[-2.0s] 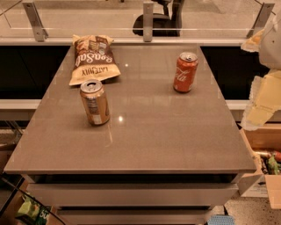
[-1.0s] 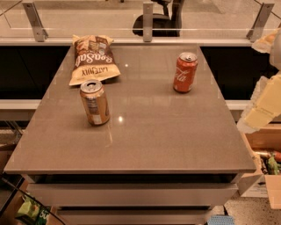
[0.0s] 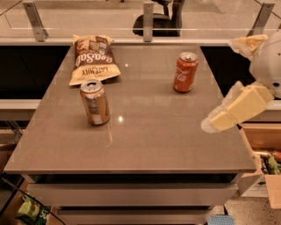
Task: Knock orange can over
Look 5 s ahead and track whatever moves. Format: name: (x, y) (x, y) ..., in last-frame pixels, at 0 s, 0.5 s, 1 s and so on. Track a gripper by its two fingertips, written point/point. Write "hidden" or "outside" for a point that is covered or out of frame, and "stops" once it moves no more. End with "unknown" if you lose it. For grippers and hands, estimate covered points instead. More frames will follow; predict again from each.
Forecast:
robot gripper: (205, 127)/(231, 44) (189, 124)/(216, 44) (188, 123)/(216, 43) (177, 129)/(204, 52) (167, 134)/(193, 62) (155, 138)/(181, 69) (144, 138)/(168, 73) (134, 138)/(158, 75) (126, 134)/(149, 74) (118, 130)/(141, 73) (111, 128)/(132, 75)

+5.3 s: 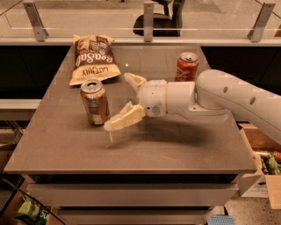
orange can: (95, 103) (95, 103) (95, 103) (95, 103) (95, 103) (95, 103) (95, 102) (96, 101) (96, 100) (107, 93) (115, 89)
robot gripper: (107, 127)/(126, 76) (100, 125)/(119, 74) (96, 124)/(113, 73) (91, 125)/(107, 73) (88, 127)/(102, 76) (83, 116)/(95, 84) (82, 111)/(93, 87) (82, 109)/(93, 86) (83, 108)/(94, 85) (93, 101)/(103, 79) (101, 97)/(110, 76)

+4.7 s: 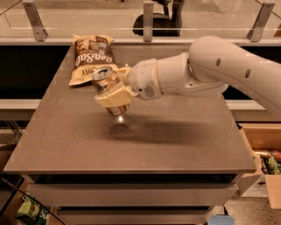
orange can: (111, 91) (117, 88) (120, 87) (120, 90) (119, 93) (119, 95) (119, 98) (120, 101) (122, 103) (118, 107) (115, 109)
robot gripper: (97, 99)/(107, 77) (103, 96)/(112, 75) (106, 96)/(114, 75) (106, 98)/(114, 77) (106, 102)/(113, 82) (105, 106)/(113, 85) (106, 109)/(113, 88) (108, 113)/(115, 91) (110, 117)/(116, 94) (108, 121)/(113, 99) (107, 123)/(111, 101)

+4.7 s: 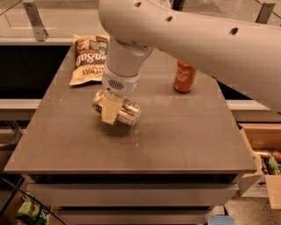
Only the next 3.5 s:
orange can: (116, 108) (115, 109) (114, 110) stops

